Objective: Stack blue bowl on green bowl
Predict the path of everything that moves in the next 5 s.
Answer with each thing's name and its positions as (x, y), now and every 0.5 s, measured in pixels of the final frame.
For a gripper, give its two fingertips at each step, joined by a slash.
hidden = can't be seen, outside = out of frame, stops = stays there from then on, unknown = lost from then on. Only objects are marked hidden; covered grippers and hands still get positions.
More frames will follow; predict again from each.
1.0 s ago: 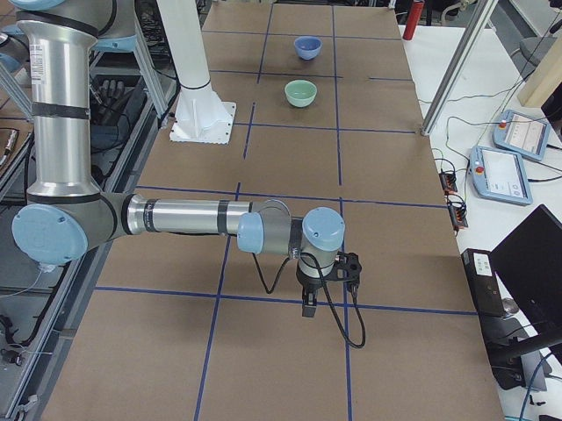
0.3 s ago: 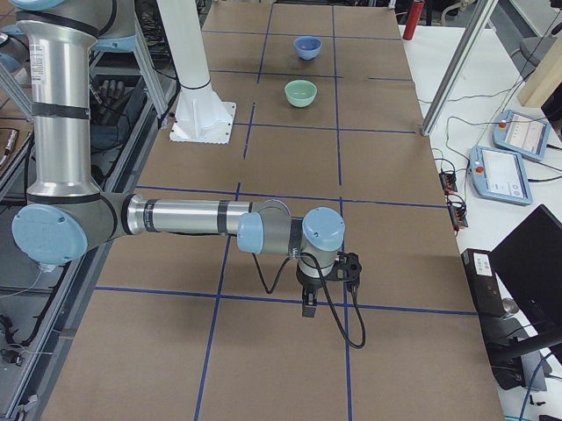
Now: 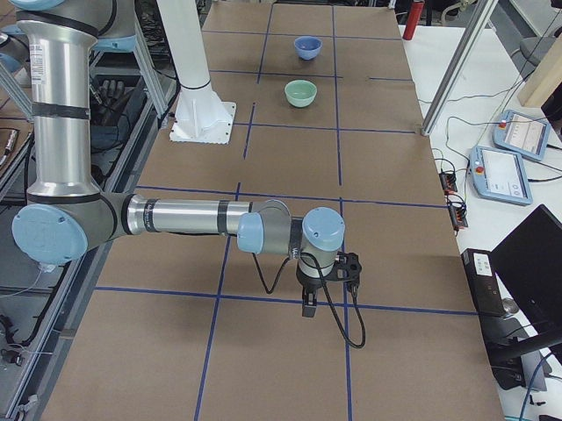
blue bowl: (307, 47) (307, 47) (307, 47) (308, 48) (308, 48) (308, 52) (307, 59) (305, 68) (302, 79) (299, 88) (300, 89)
left gripper: outside outside (309, 32)/(309, 29) (309, 35)/(308, 33) (308, 38)/(308, 36) (307, 43)/(306, 41) (304, 49)/(303, 47) (300, 59)/(300, 57) (297, 70)/(296, 68) (294, 79)/(293, 77) (294, 80)/(293, 78)

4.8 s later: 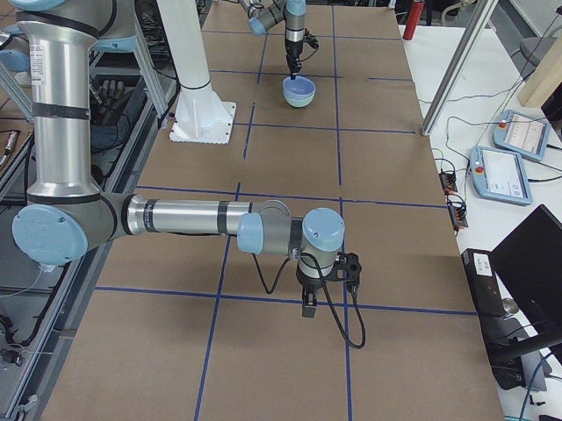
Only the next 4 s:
left gripper: (293, 80)/(292, 78) (296, 80)/(294, 77) (300, 57)/(299, 54) (304, 31)/(303, 28) outside outside outside outside outside

